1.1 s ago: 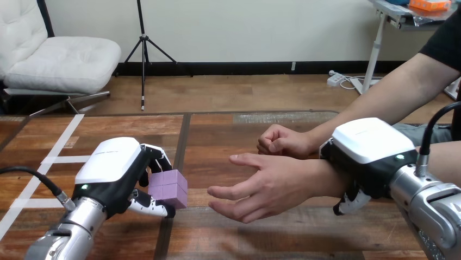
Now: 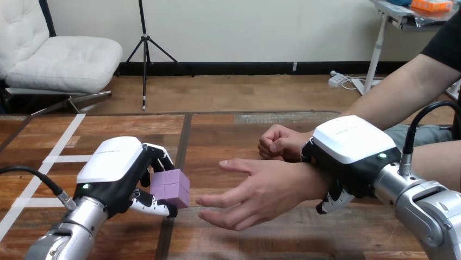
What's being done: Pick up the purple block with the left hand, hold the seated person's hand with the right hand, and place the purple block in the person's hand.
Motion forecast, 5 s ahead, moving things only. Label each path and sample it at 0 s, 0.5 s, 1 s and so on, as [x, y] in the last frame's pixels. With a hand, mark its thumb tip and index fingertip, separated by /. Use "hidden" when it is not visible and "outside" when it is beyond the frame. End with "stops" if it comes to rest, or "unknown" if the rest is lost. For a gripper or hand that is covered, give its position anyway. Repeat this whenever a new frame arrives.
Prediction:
purple block: [170, 188] [172, 187] [179, 180] [186, 178] [193, 174] [200, 170] [205, 169] [207, 170] [208, 171] stops
left robot hand: [174, 212]/[172, 172] [176, 210]/[175, 170] [183, 205]/[181, 164] [189, 203]/[189, 161] [196, 200]/[197, 157] [203, 196]/[204, 153] [207, 195]/[209, 152] [209, 197]/[211, 153] [211, 197]/[213, 153] [210, 199]/[214, 155] [209, 201]/[214, 157]
right robot hand: [320, 210]/[305, 162] [316, 209]/[301, 162] [313, 208]/[298, 161] [312, 208]/[297, 161] [310, 208]/[295, 161] [307, 208]/[292, 160] [304, 206]/[289, 158] [303, 206]/[288, 157] stops
human hand on the left: [219, 164]/[195, 200] [215, 164]/[192, 202] [212, 164]/[188, 201] [212, 159]/[186, 199] [212, 157]/[184, 195] [212, 157]/[182, 189] [212, 150]/[182, 173] [213, 152]/[186, 172] [214, 153]/[190, 172] stops

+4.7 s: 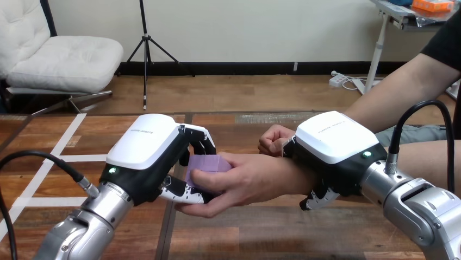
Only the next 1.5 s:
left robot hand: [210, 200]/[214, 156] [209, 202]/[214, 157] [205, 205]/[214, 162] [208, 206]/[219, 141]
right robot hand: [303, 206]/[287, 157] [303, 208]/[285, 157] [303, 210]/[279, 159] [301, 209]/[272, 153]

